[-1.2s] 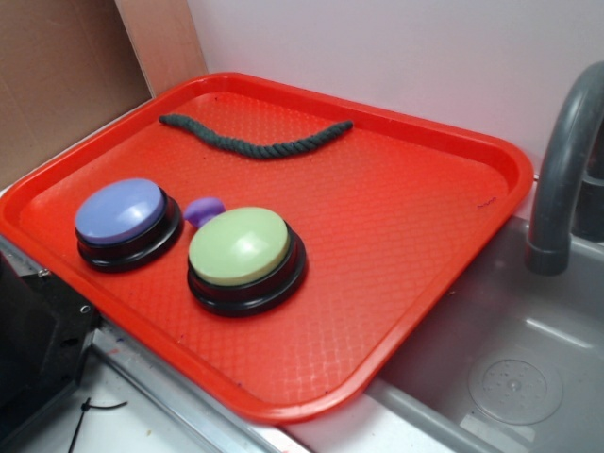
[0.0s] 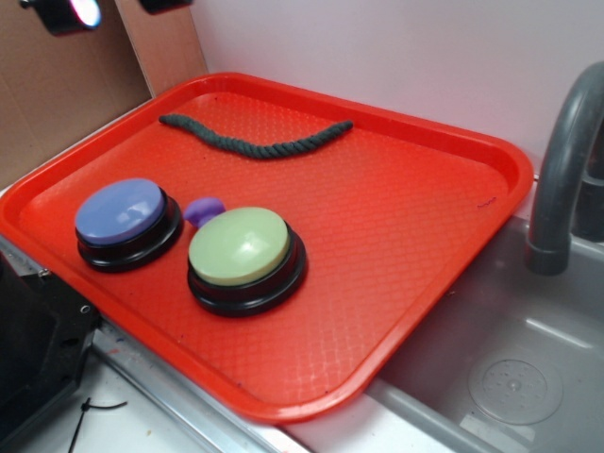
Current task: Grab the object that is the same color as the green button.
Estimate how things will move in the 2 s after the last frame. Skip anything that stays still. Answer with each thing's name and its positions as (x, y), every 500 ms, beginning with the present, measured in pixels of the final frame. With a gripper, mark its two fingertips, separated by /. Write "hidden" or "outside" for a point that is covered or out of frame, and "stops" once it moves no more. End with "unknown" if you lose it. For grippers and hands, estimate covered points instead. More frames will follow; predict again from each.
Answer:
robot's right gripper: (103, 34)/(177, 13) (212, 111)/(279, 86) (232, 150)/(287, 121) (246, 160)/(287, 137) (254, 155)/(277, 143)

